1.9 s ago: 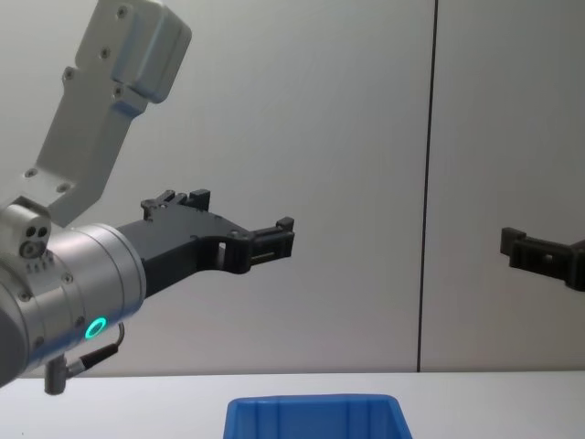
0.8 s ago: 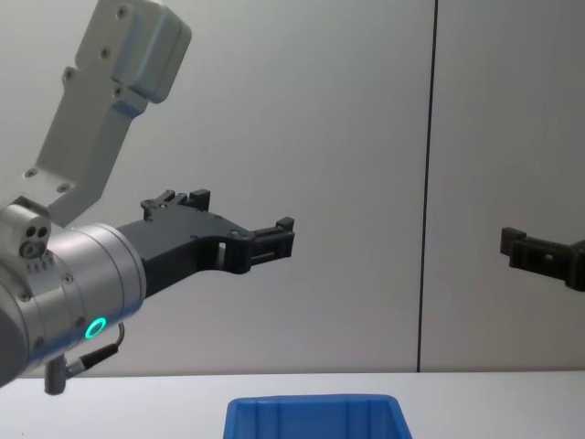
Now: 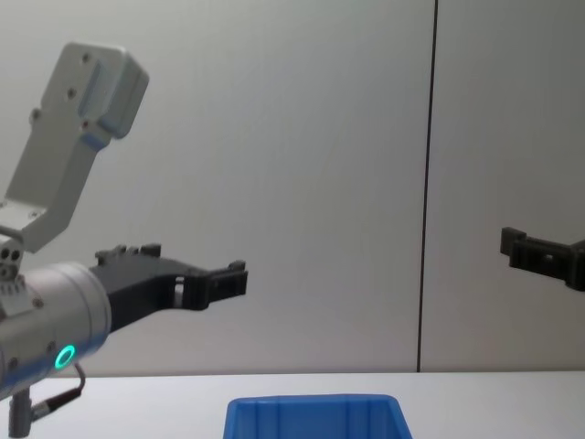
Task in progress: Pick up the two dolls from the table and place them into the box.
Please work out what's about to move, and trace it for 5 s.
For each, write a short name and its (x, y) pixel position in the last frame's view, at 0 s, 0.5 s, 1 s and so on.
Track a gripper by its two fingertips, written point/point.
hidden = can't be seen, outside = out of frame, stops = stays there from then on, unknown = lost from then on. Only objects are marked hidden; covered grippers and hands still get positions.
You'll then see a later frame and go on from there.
pink toy pig: hidden hidden hidden hidden hidden hidden hidden hidden (141, 421) (169, 380) (223, 303)
left gripper: (154, 251)/(239, 269) (133, 314)/(217, 323) (119, 369)/(202, 374) (106, 424)/(187, 425) outside outside outside outside (137, 413)/(165, 418) (169, 371)/(196, 375) (229, 291)/(253, 294)

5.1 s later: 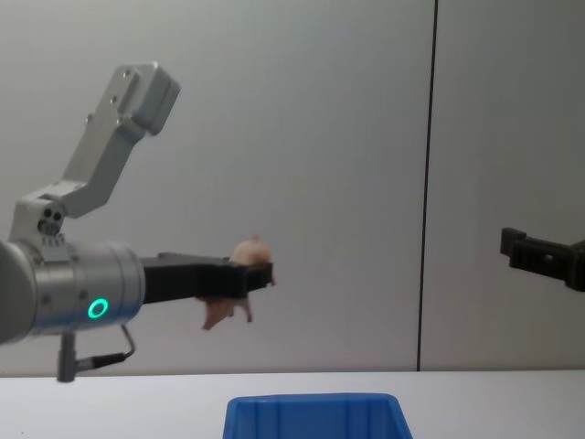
pink toy pig: (238, 283) (293, 423) hidden hidden hidden hidden hidden hidden hidden hidden hidden
left gripper: (245, 270)/(269, 273) (279, 244)/(329, 252) (271, 242)/(335, 252) (219, 246)/(286, 260) (148, 247)/(222, 265) (90, 249)/(162, 269) (49, 253)/(108, 270) (8, 257)/(55, 271) (0, 258)/(40, 271) (0, 258)/(35, 271) (0, 258)/(33, 271)
right gripper: (507, 240)/(583, 219) (507, 240)/(583, 219) (507, 240)/(583, 219) (512, 251)/(583, 231) (525, 281)/(583, 261) (532, 298)/(583, 279) outside outside outside outside outside

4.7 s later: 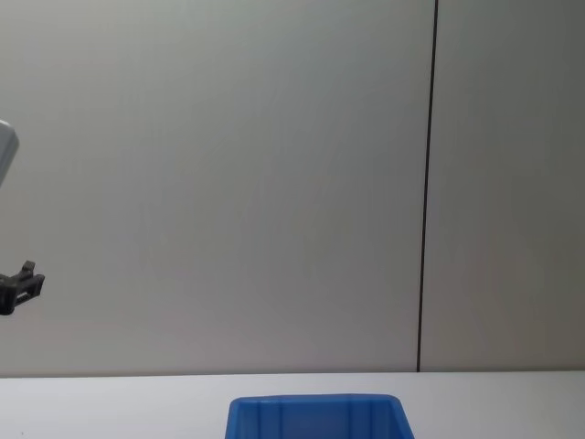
right gripper: outside outside (460, 407)/(502, 393) (395, 371)/(454, 354) (330, 335)/(407, 316) (407, 354)/(487, 335) (494, 376)/(579, 358) outside outside outside outside

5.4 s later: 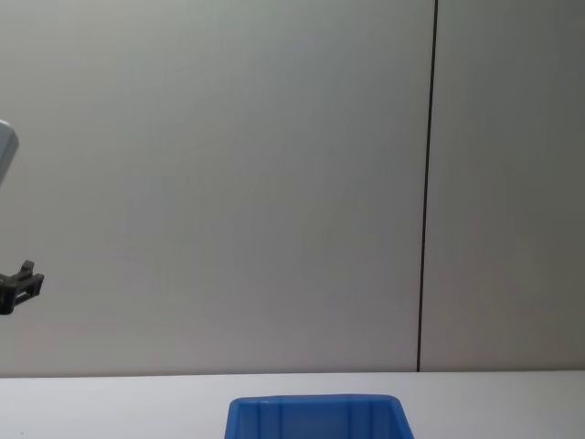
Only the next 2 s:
blue rounded toy: hidden hidden (504, 391) (407, 372) (349, 360)
right gripper: outside outside (510, 384)/(536, 378) (408, 362)/(436, 351) (347, 348)/(376, 336)

